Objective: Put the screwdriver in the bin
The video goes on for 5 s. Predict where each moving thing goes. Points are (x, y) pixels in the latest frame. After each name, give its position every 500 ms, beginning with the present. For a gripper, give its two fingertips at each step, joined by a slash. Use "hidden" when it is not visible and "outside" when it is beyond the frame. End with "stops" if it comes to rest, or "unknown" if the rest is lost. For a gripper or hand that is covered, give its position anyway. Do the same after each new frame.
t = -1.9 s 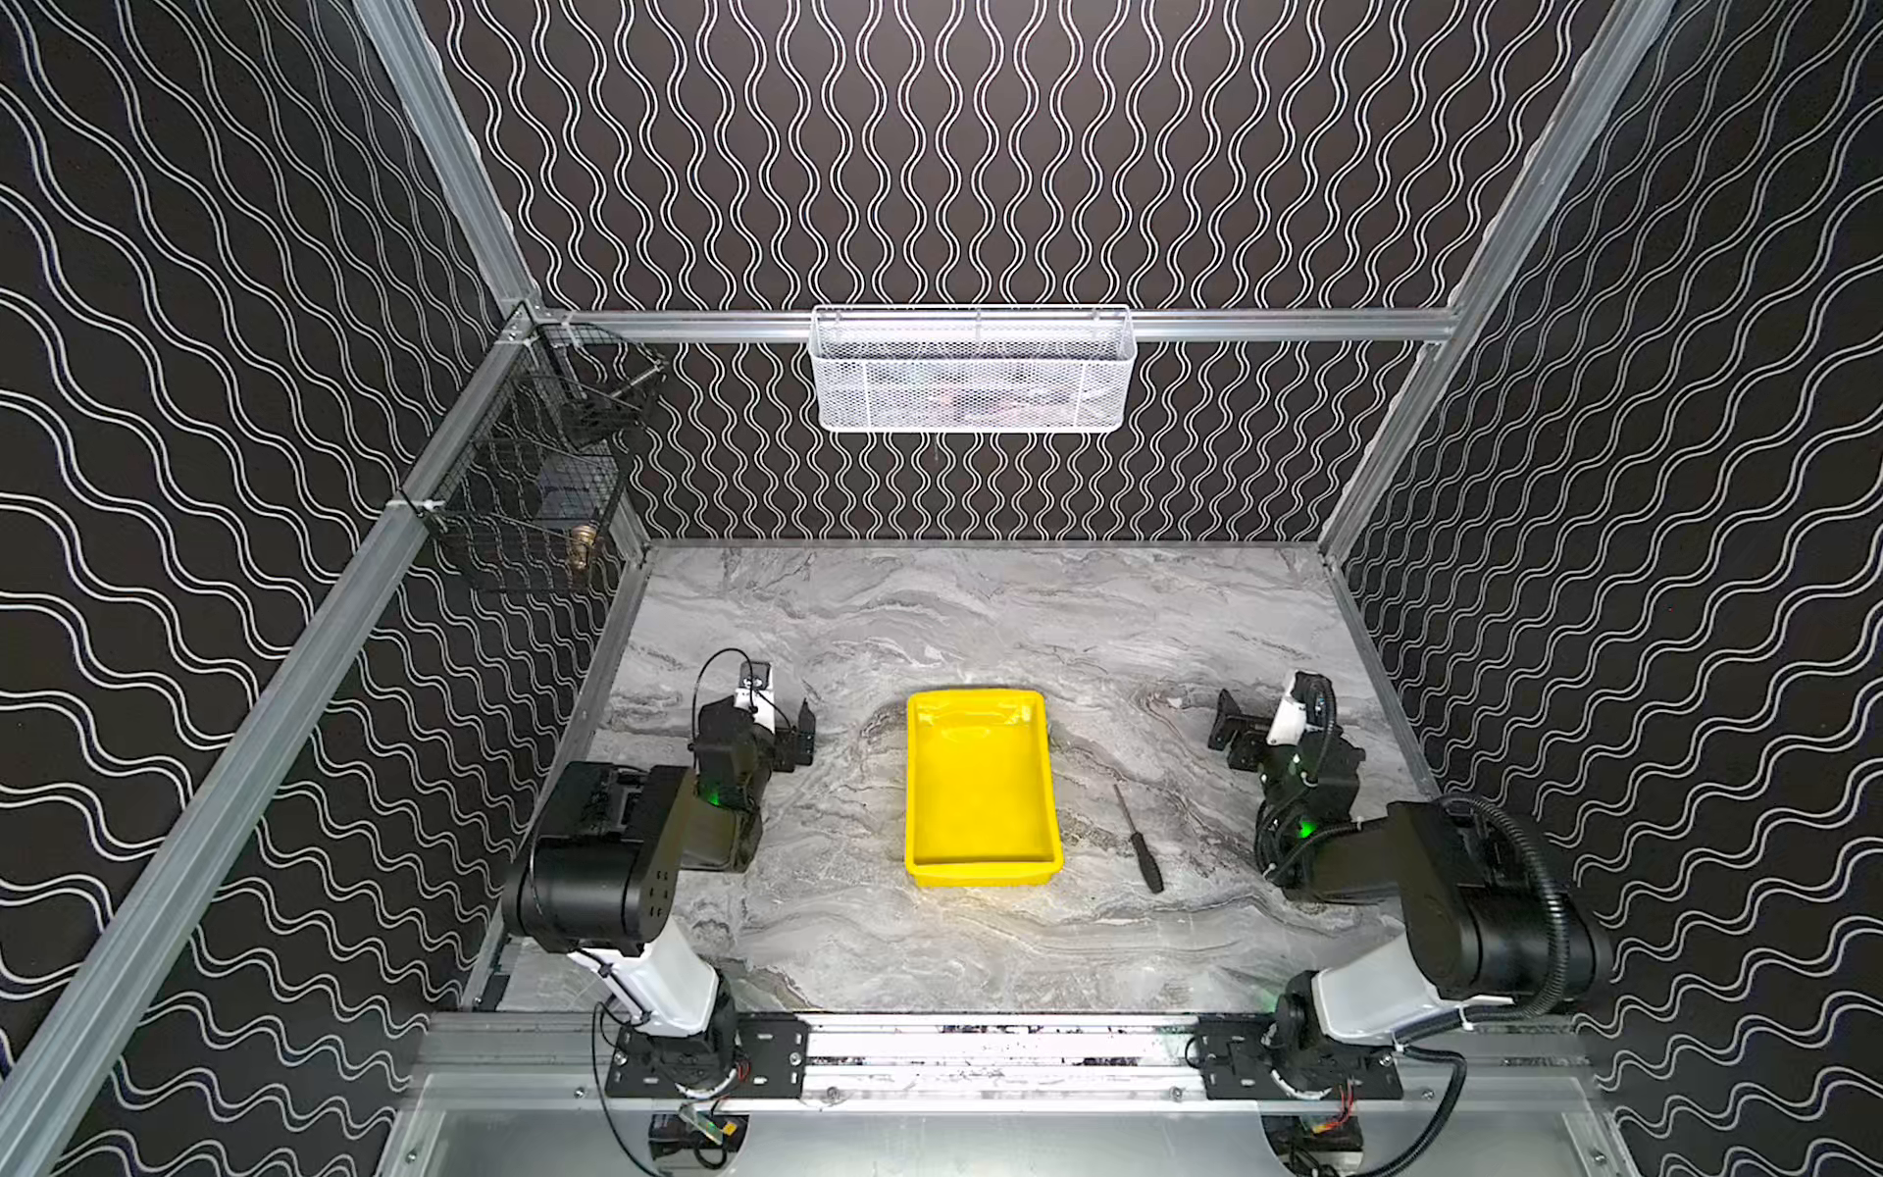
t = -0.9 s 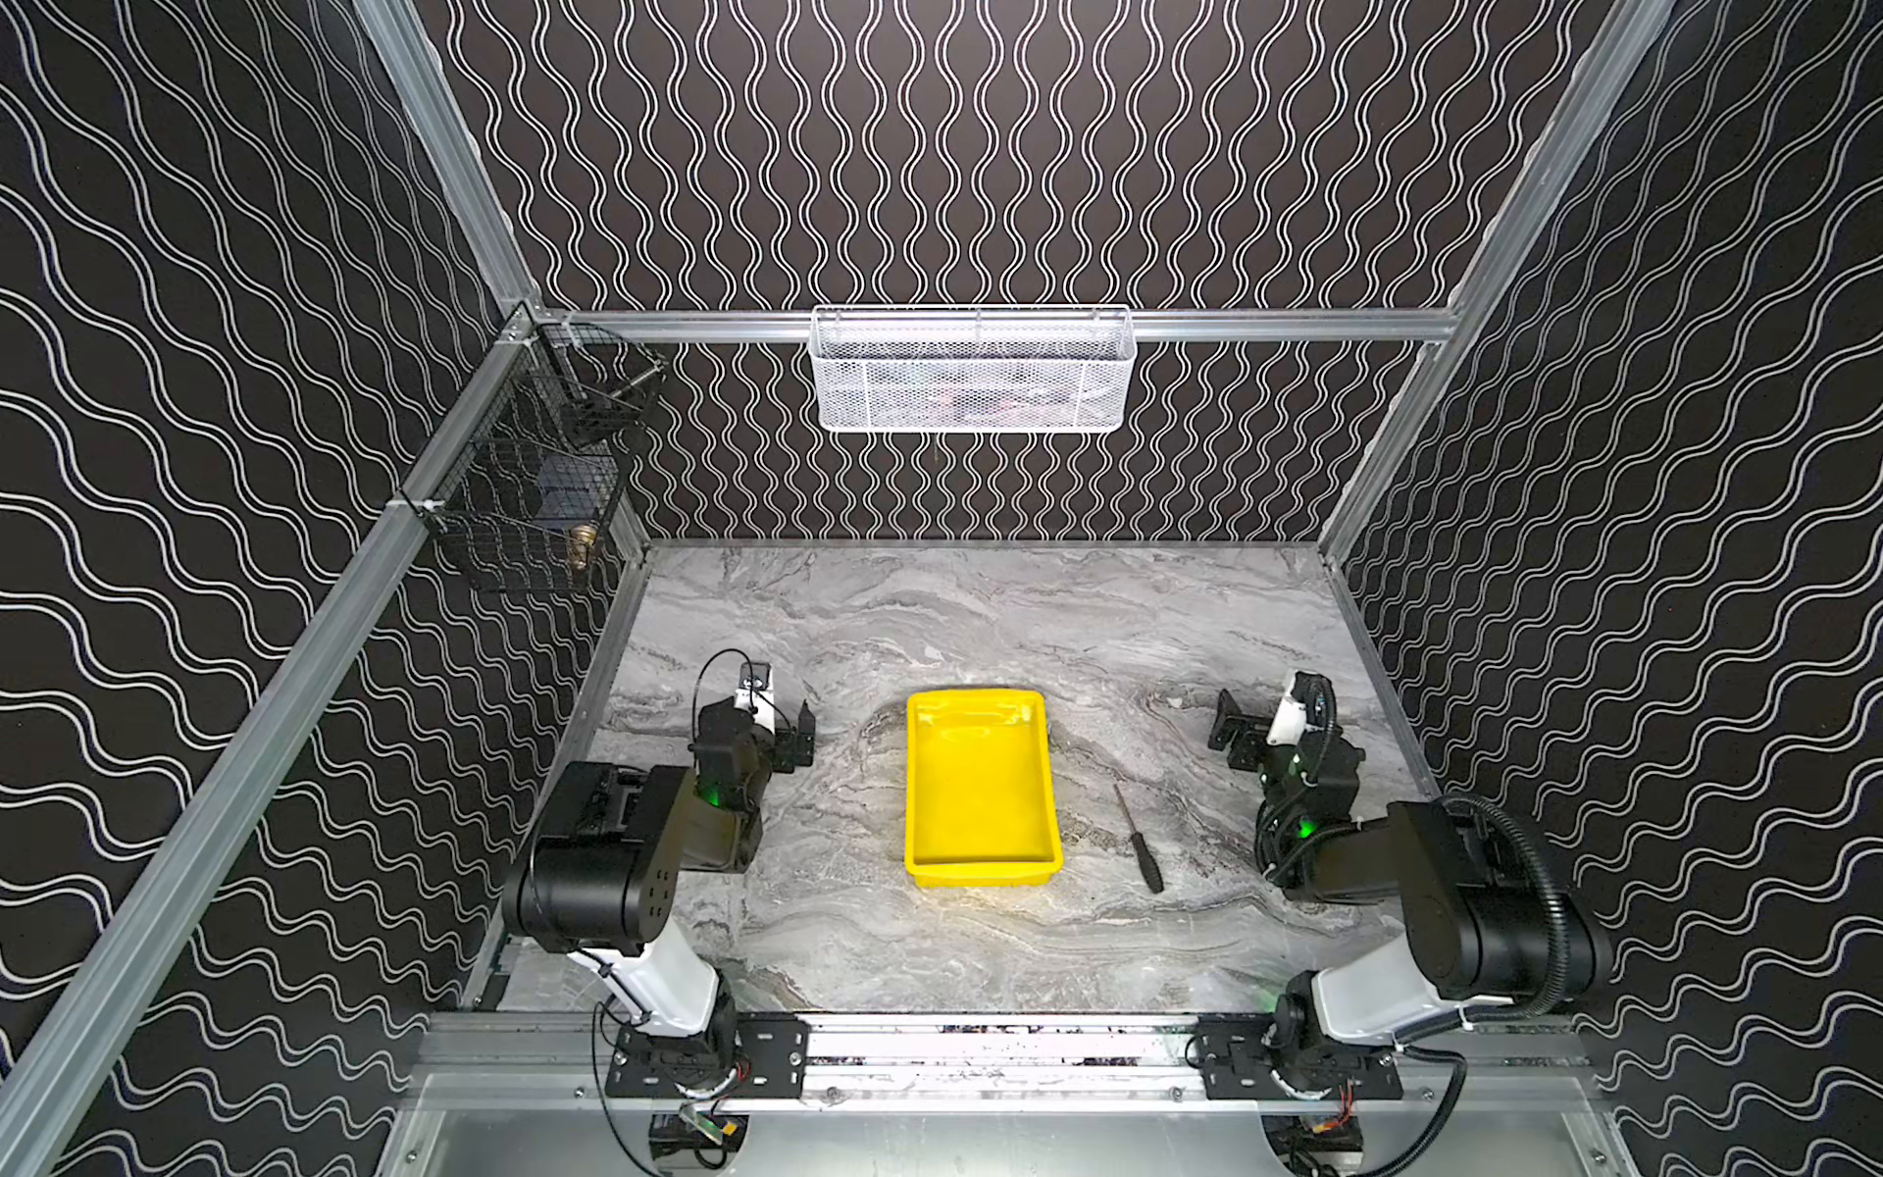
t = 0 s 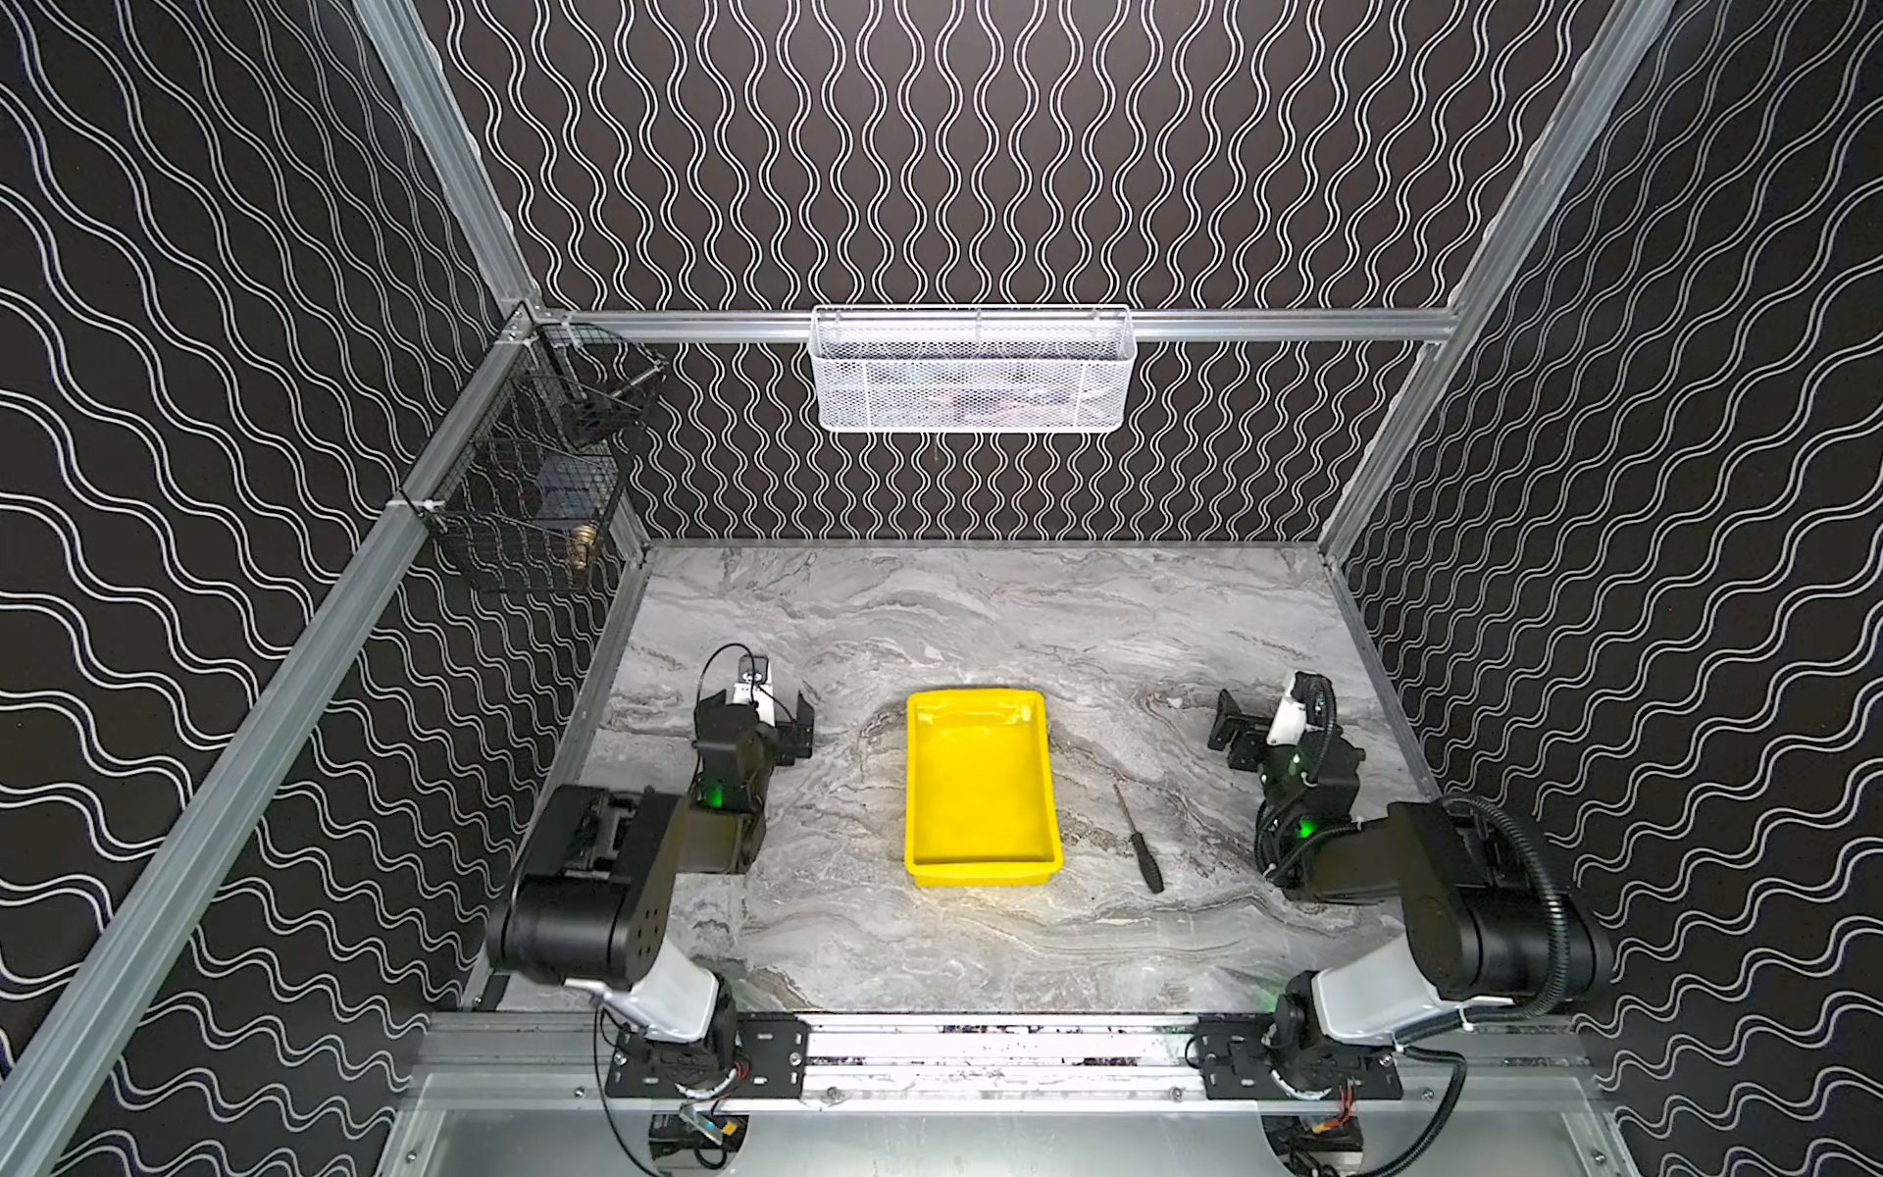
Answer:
black-handled screwdriver: (1139, 842) (1139, 842) (1139, 842) (1139, 842) (1139, 842) (1139, 842) (1137, 842) (1134, 837) (1133, 828) (1108, 810) (1045, 776)
left gripper: (806, 697)/(806, 750) (826, 602)/(831, 652) (853, 663)/(852, 715) (859, 687)/(856, 743) stops
right gripper: (1224, 694)/(1212, 744) (1207, 655)/(1205, 700) (1163, 727)/(1156, 767) (1151, 794)/(1137, 833) (1150, 832)/(1133, 861) (1155, 848)/(1135, 872) (1153, 852)/(1134, 872) (1149, 848)/(1131, 866) (1148, 840)/(1130, 858) (1124, 823)/(1106, 840) (1064, 792)/(1048, 807)

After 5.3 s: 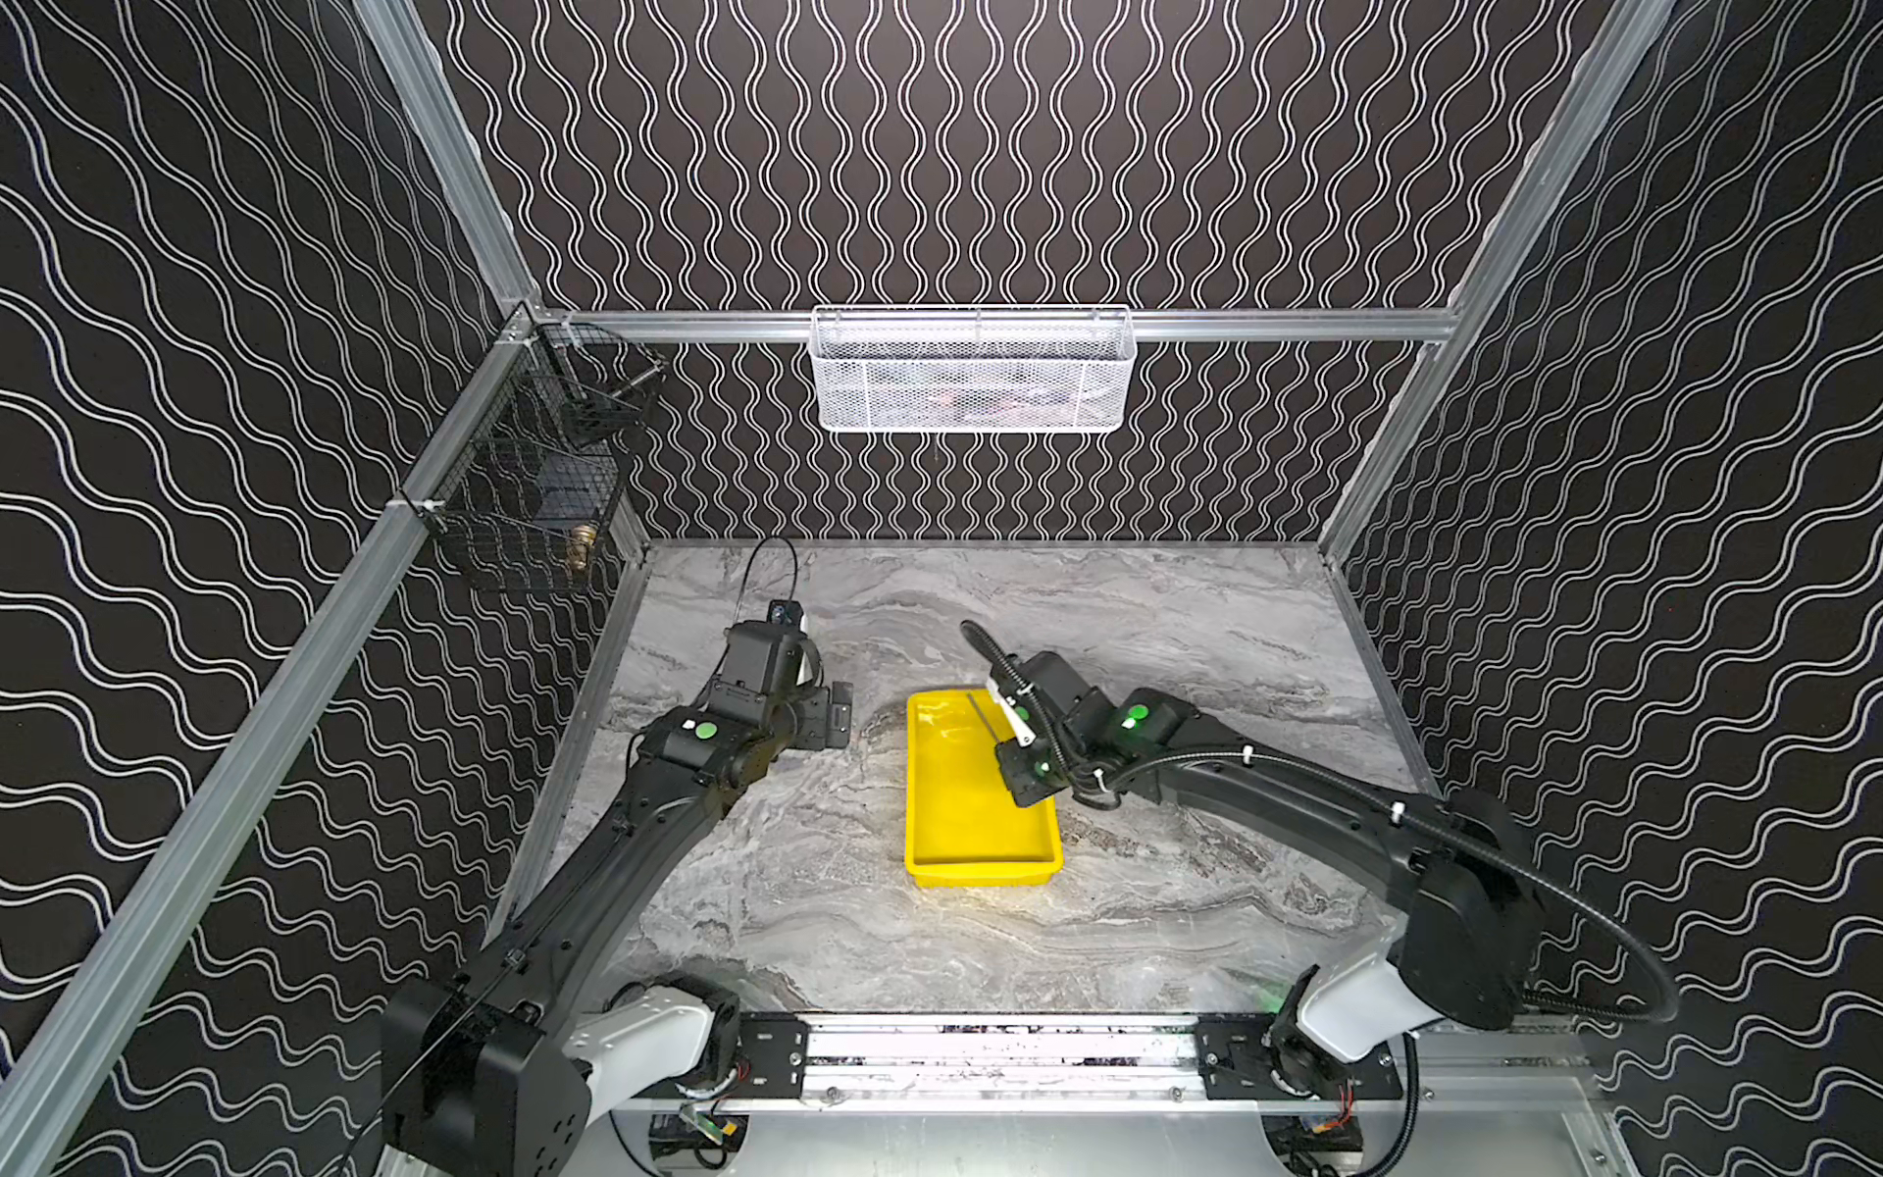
black-handled screwdriver: (1003, 753) (976, 792) stops
right gripper: (1024, 771)/(1009, 786) (994, 807)/(979, 822) (992, 814)/(977, 829) (989, 806)/(973, 824) (995, 769)/(983, 797) (1042, 723)/(1043, 760) (1118, 693)/(1124, 735) (1150, 690)/(1154, 737) (1177, 683)/(1176, 730) (1222, 674)/(1212, 721) (1242, 687)/(1227, 735)

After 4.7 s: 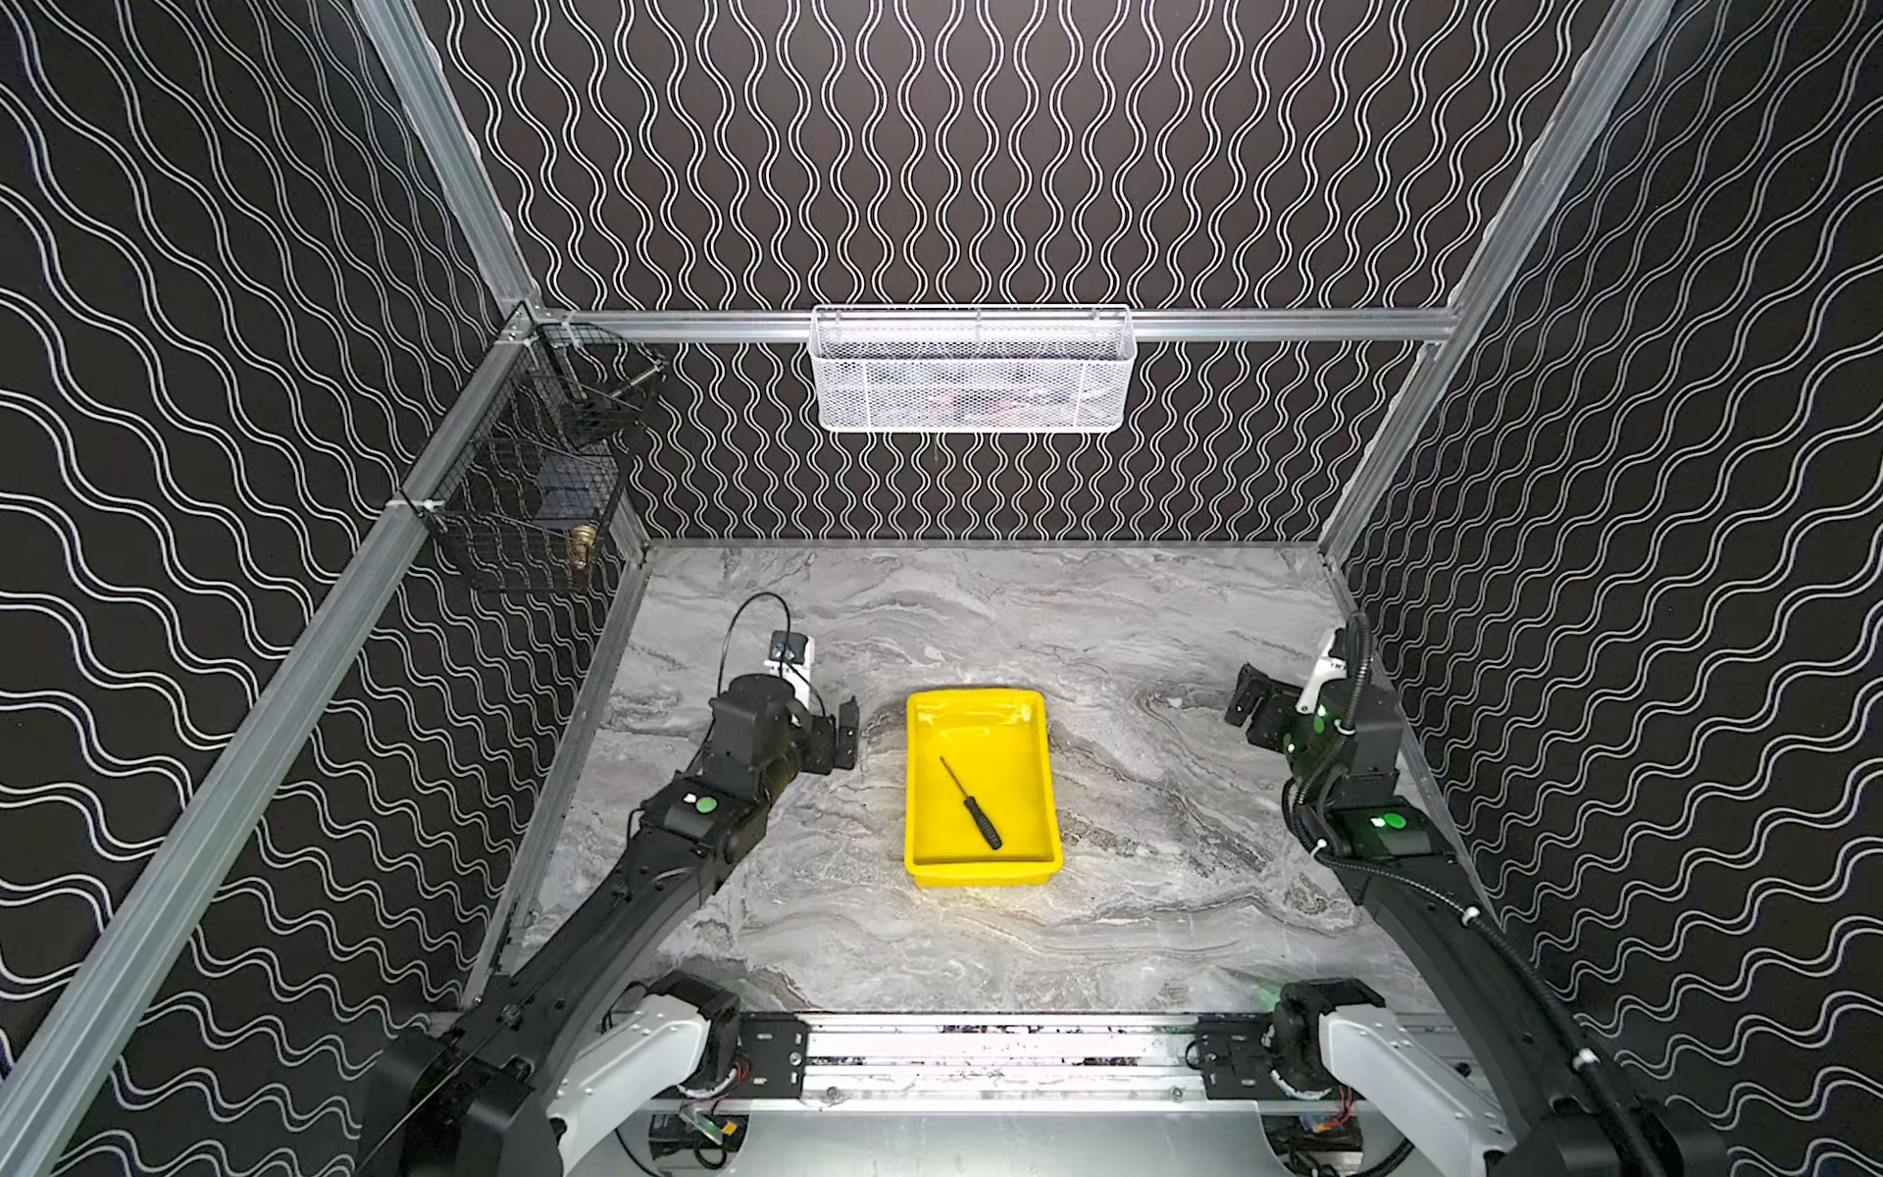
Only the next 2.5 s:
left gripper: (853, 703)/(850, 762) (813, 714)/(815, 769) stops

